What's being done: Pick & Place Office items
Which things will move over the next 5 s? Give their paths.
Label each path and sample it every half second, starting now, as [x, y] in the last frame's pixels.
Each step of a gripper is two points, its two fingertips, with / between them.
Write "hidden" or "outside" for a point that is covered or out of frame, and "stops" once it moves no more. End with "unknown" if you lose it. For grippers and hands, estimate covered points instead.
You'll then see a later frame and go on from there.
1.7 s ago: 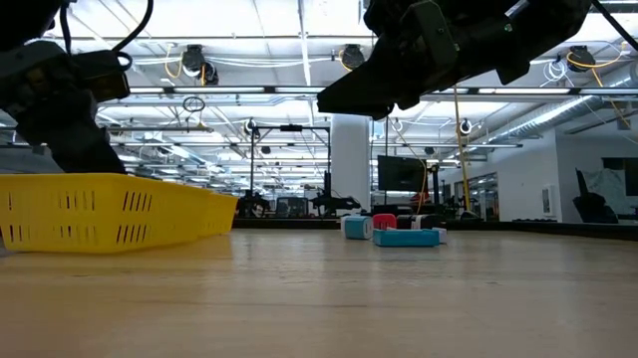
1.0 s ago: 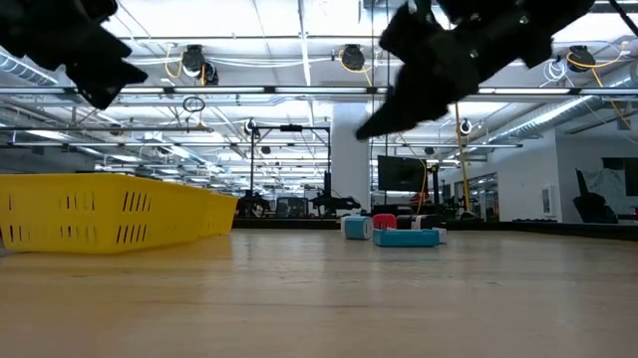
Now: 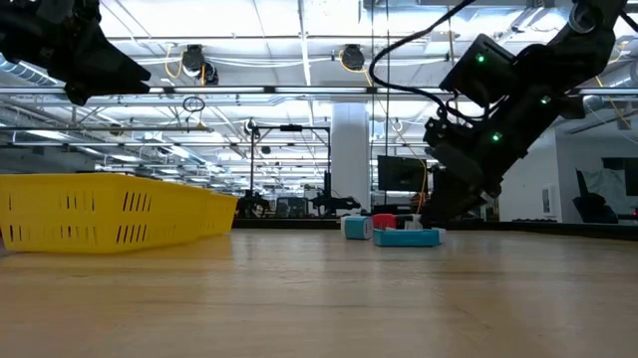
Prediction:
black and white charger: [417, 225] [413, 225] [409, 225] [404, 225] [403, 225] [402, 225] [401, 225] [390, 171] [379, 116] [373, 91] [373, 89]
robot's left gripper: [151, 89]/[151, 77] [150, 90]/[151, 77] [150, 89]/[151, 78] [150, 89]/[151, 77] [150, 91]/[151, 76] [150, 90]/[151, 76] [150, 90]/[152, 77] [159, 78]/[160, 56] [216, 96]/[224, 65] [285, 105]/[295, 54] [356, 107]/[370, 54]
robot's right gripper: [423, 217]/[433, 218] [422, 216]/[428, 211] [418, 225]/[421, 219] [407, 214]/[410, 212] [406, 212]/[410, 211] [403, 224]/[407, 220] [404, 223]/[406, 219] [395, 162]/[395, 160] [379, 109]/[379, 104] [376, 91]/[376, 85] [376, 85]/[376, 79]

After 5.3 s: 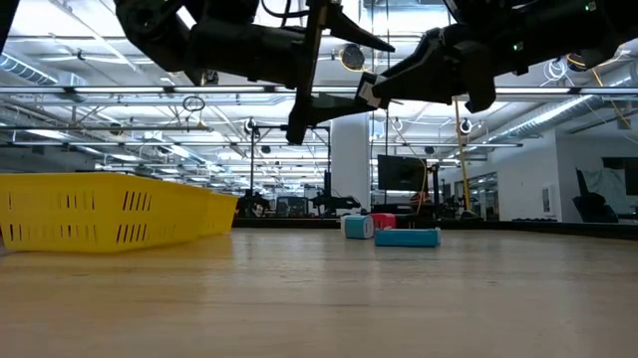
black and white charger: [373, 91] [373, 91] [373, 93] [335, 72] [246, 99] [201, 142] [198, 177] [202, 200] [200, 202] hidden hidden
robot's left gripper: [378, 104]/[393, 49] [377, 112]/[392, 63] [379, 105]/[387, 82] [337, 81]/[345, 67] [247, 98]/[252, 89] [199, 149]/[207, 144] [194, 183]/[204, 181] [198, 198]/[211, 196] [198, 198]/[212, 195] [205, 192]/[220, 187] [218, 142]/[231, 132]
robot's right gripper: [375, 90]/[375, 84] [376, 91]/[376, 84] [376, 91]/[376, 84] [378, 82]/[380, 82] [413, 72]/[414, 79] [421, 96]/[425, 104] stops

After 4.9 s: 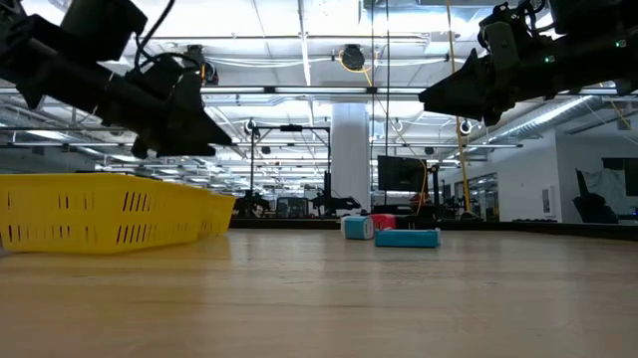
small white box: [415, 237] [415, 237] hidden hidden hidden hidden hidden hidden hidden hidden [385, 114]
robot's left gripper: [218, 151]/[232, 141] [211, 137]/[226, 122] [210, 143]/[227, 128] [209, 145]/[225, 131] [209, 146]/[225, 132] [209, 146]/[225, 132] [209, 146]/[225, 132] [208, 147]/[226, 131] [209, 148]/[226, 130] [213, 149]/[230, 125] [258, 128]/[266, 86]
robot's right gripper: [420, 95]/[423, 102] [425, 190]/[427, 191] [425, 230]/[426, 223] [417, 214]/[412, 214] [419, 222]/[417, 217] [421, 226]/[420, 219] [430, 235]/[428, 228] [426, 231]/[425, 228] [425, 225]/[423, 222] [415, 164]/[411, 162] [406, 131]/[405, 125]

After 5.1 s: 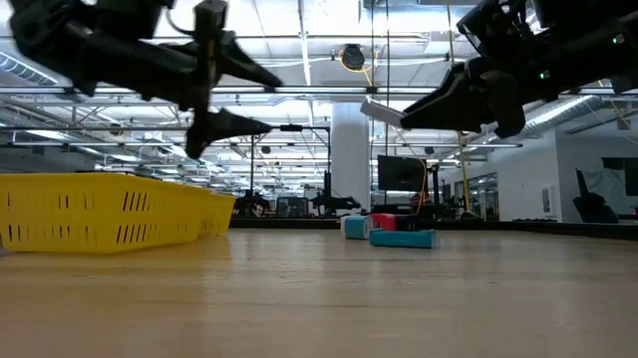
small white box: [385, 114] [384, 114] [384, 114] [385, 116] [384, 119] [339, 235] [325, 247] stops
flat teal box: [402, 238] [402, 238] [402, 238] [402, 238] [402, 238] [402, 238] [401, 238] [401, 238] [401, 238] [399, 239] [380, 148]
robot's left gripper: [273, 127]/[283, 85] [355, 117]/[373, 76] [371, 123]/[392, 82] [372, 122]/[386, 94] [375, 116]/[381, 105] [355, 74]/[357, 70] [316, 103]/[319, 97] [316, 127]/[328, 116] [316, 145]/[330, 134] [318, 142]/[332, 132] [340, 124]/[356, 96]
robot's right gripper: [403, 121]/[403, 116] [402, 121]/[401, 115] [402, 122]/[401, 116] [403, 123]/[402, 117] [403, 124]/[402, 118] [404, 101]/[406, 104] [400, 129]/[401, 137] [402, 226]/[404, 215] [407, 249]/[411, 240] [410, 256]/[409, 250] [380, 146]/[379, 138]

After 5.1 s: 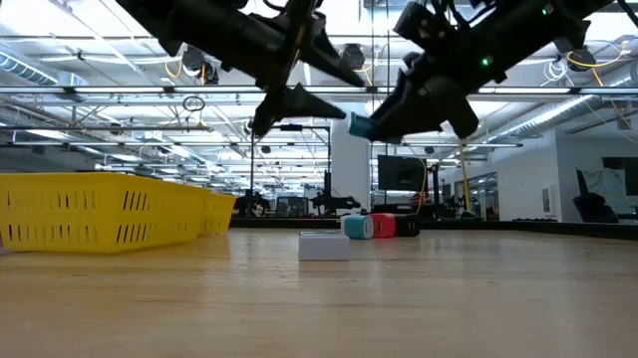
flat teal box: [377, 129] [374, 120] [371, 110] [368, 101] [364, 94] [361, 87] [305, 100] [213, 126] [122, 153] [116, 167] hidden
robot's left gripper: [346, 114]/[362, 85] [351, 107]/[366, 79] [359, 85]/[373, 56] [356, 96]/[370, 67] [354, 99]/[369, 71] [358, 93]/[363, 84] [306, 71]/[309, 66] [177, 100]/[177, 94] [113, 156]/[112, 152] [100, 173]/[99, 166] [120, 163]/[121, 156]
robot's right gripper: [371, 133]/[371, 125] [371, 122]/[370, 114] [373, 125]/[368, 120] [367, 99]/[367, 88] [364, 87]/[366, 77] [364, 88]/[366, 79] [373, 84]/[381, 77] [415, 93]/[423, 94] [418, 88]/[426, 90] [418, 88]/[426, 90] [415, 96]/[425, 100]

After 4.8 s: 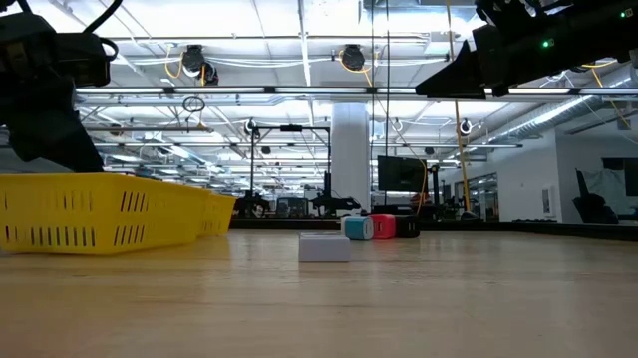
black charger: [406, 225] [406, 225] [406, 225] [396, 186] [384, 138] [374, 100] [375, 101] [376, 103] [377, 104] [322, 88] [200, 101]
red charger: [382, 226] [382, 226] [382, 226] [377, 226] [371, 226] stops
robot's left gripper: [101, 173]/[100, 166] [159, 135]/[162, 126] [200, 120]/[211, 101] [205, 136]/[218, 120] [216, 128]/[231, 107] [277, 100]/[289, 58] [347, 105]/[359, 58] [382, 118]/[401, 74] [381, 116]/[391, 95] [328, 97]/[337, 82] [203, 110]/[214, 104]
robot's right gripper: [418, 88]/[426, 90] [411, 161]/[425, 163] [403, 219]/[417, 217] [389, 231]/[400, 229] [377, 186]/[383, 184] [365, 103]/[366, 99] [364, 101]/[366, 97] [368, 113]/[369, 108] [368, 114]/[370, 108] [368, 116]/[378, 111] [369, 122]/[381, 118]

